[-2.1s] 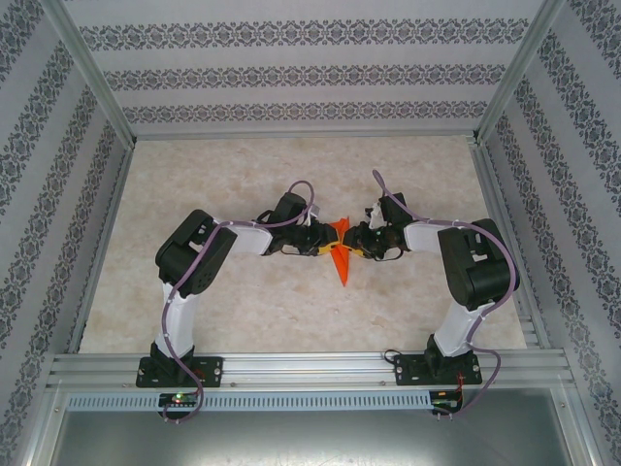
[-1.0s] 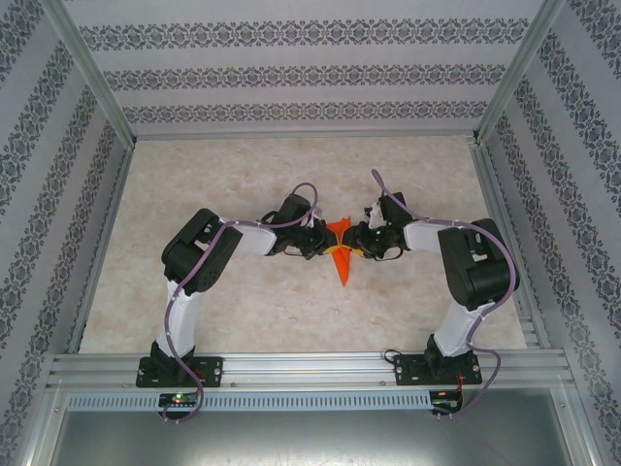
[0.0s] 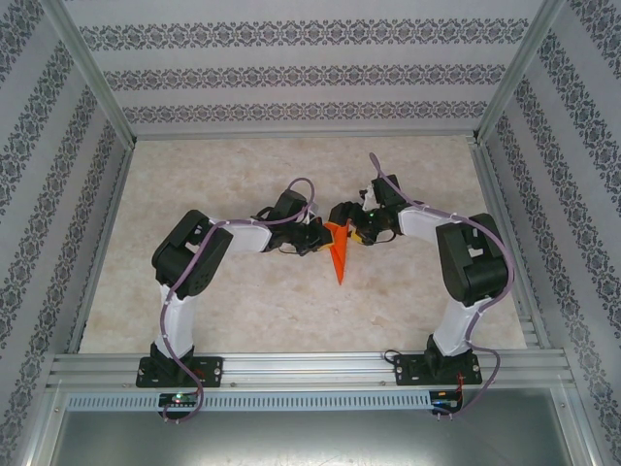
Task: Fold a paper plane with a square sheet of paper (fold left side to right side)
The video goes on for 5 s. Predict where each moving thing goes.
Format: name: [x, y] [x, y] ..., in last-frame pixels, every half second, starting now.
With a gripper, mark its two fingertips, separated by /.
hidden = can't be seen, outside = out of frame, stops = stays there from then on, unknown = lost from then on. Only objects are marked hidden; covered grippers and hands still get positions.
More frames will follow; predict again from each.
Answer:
robot's right gripper: [331, 221]/[348, 235] [328, 221]/[346, 235] [325, 222]/[345, 236] [325, 223]/[344, 236] [323, 223]/[343, 236] [323, 223]/[343, 235] [338, 218]/[343, 221] [334, 234]/[335, 235] stops

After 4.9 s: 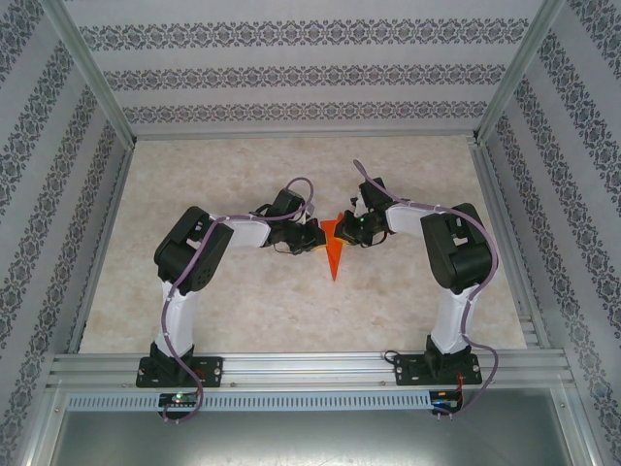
robot's left gripper: [325, 244]/[325, 244] [314, 237]/[322, 233] [339, 259]/[343, 257] [340, 261]/[343, 259] [334, 267]/[337, 266] stops
robot's right gripper: [336, 237]/[338, 238] [336, 238]/[336, 238] [336, 238]/[336, 238] [335, 238]/[336, 238] [336, 238]/[336, 238] [335, 238]/[336, 238] [340, 232]/[340, 232] [339, 247]/[339, 247] [333, 250]/[333, 250] [334, 241]/[334, 241] [335, 233]/[335, 233]

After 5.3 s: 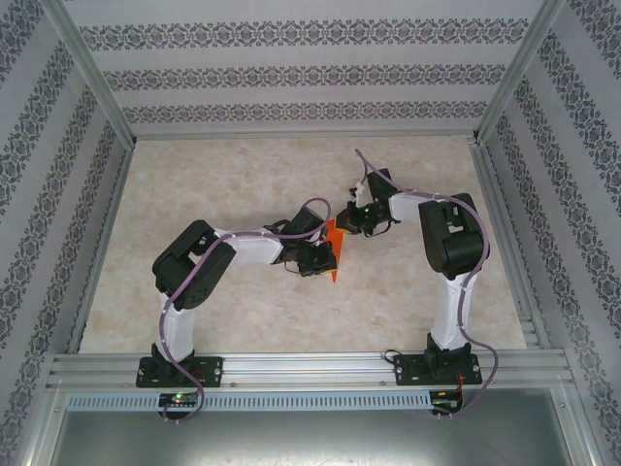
robot's right gripper: [336, 228]/[336, 228] [339, 215]/[339, 215] [346, 201]/[346, 201] [334, 235]/[334, 235] [331, 242]/[331, 242] stops

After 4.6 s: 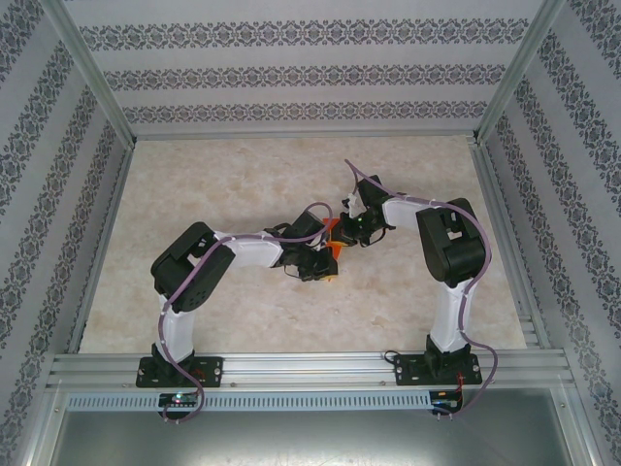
robot's left gripper: [335, 276]/[336, 276] [329, 276]/[331, 276] [319, 277]/[320, 277] [337, 256]/[338, 256] [330, 268]/[331, 268] [320, 270]/[321, 269] [306, 257]/[310, 256] [271, 238]/[292, 233] [259, 238]/[284, 232] [253, 238]/[279, 233] [243, 237]/[270, 231]
robot's right gripper: [332, 242]/[332, 242] [333, 242]/[333, 242] [333, 242]/[333, 242] [333, 242]/[333, 242] [333, 242]/[333, 242] [334, 243]/[334, 243] [336, 238]/[339, 239] [344, 232]/[361, 238] [324, 238]/[343, 247] [340, 248]/[342, 249] [328, 233]/[328, 233]

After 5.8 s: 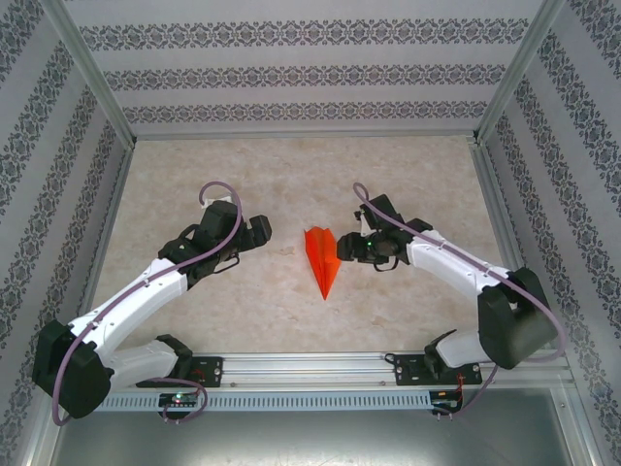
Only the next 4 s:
orange paper plane: [323, 257] [323, 257] [322, 257] [325, 224] [326, 196] [329, 202] stops
robot's left gripper: [233, 234]/[264, 226] [230, 236]/[261, 227] [228, 236]/[260, 227] [223, 240]/[257, 232] [220, 243]/[254, 235] [219, 243]/[254, 235] [214, 238]/[247, 226] [168, 225]/[201, 209] [158, 228]/[193, 220]
robot's right gripper: [341, 254]/[358, 256] [319, 275]/[335, 273] [318, 273]/[327, 272] [324, 250]/[324, 250] [326, 205]/[326, 205] [327, 218]/[331, 217] [330, 210]/[343, 208] [388, 205]/[425, 206] [426, 228]/[461, 236]

